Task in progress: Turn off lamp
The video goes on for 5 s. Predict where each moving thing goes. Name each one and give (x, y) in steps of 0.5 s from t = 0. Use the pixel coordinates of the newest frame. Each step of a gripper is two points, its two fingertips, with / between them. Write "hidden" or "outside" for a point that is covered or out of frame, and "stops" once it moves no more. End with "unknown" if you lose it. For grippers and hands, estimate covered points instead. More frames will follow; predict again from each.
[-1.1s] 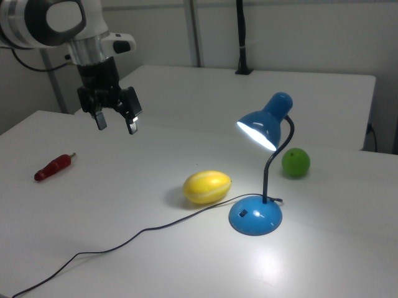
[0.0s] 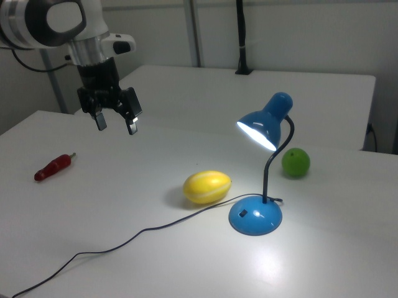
gripper: (140, 134)/(113, 131) (139, 135)/(114, 132) (129, 138)/(126, 137) (133, 141)/(133, 141) (168, 177)/(168, 177) (208, 206)/(208, 206) (232, 215)/(232, 215) (244, 215)/(244, 215) (247, 215)/(247, 215) stops

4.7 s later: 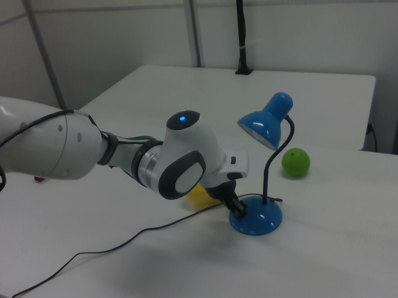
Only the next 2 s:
gripper: (247, 217)/(247, 217) (246, 218)/(246, 218) (216, 206)/(216, 206) (149, 171)/(149, 171) (113, 143)/(113, 142)

